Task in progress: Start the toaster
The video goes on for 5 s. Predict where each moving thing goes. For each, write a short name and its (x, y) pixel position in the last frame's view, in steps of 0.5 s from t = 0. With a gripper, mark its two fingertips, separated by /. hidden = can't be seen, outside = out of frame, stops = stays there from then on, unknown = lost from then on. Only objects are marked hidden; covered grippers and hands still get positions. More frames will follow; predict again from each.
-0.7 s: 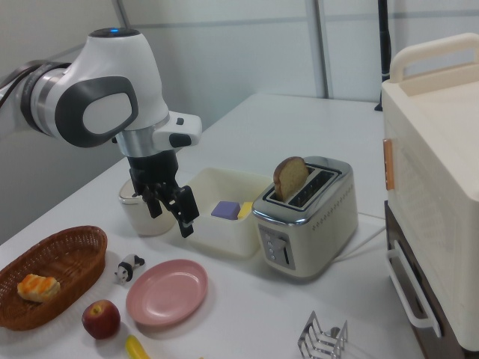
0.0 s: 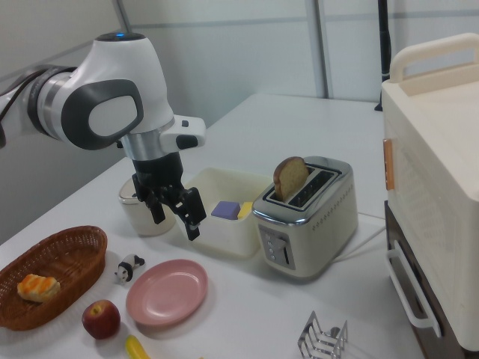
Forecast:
toaster lever: (278, 245) (278, 245) (278, 245) (278, 245) (278, 245) (279, 252) (281, 259) (280, 255) (279, 248) stops
gripper: (195, 237)/(163, 223) (202, 236)/(168, 223) (211, 239)/(188, 231) (217, 230)/(216, 230) (246, 230)/(245, 230) (265, 241)/(265, 241) (279, 258)/(279, 258) (282, 271)/(282, 271) (276, 253)/(275, 253) (219, 235)/(200, 229) (204, 225)/(167, 214)

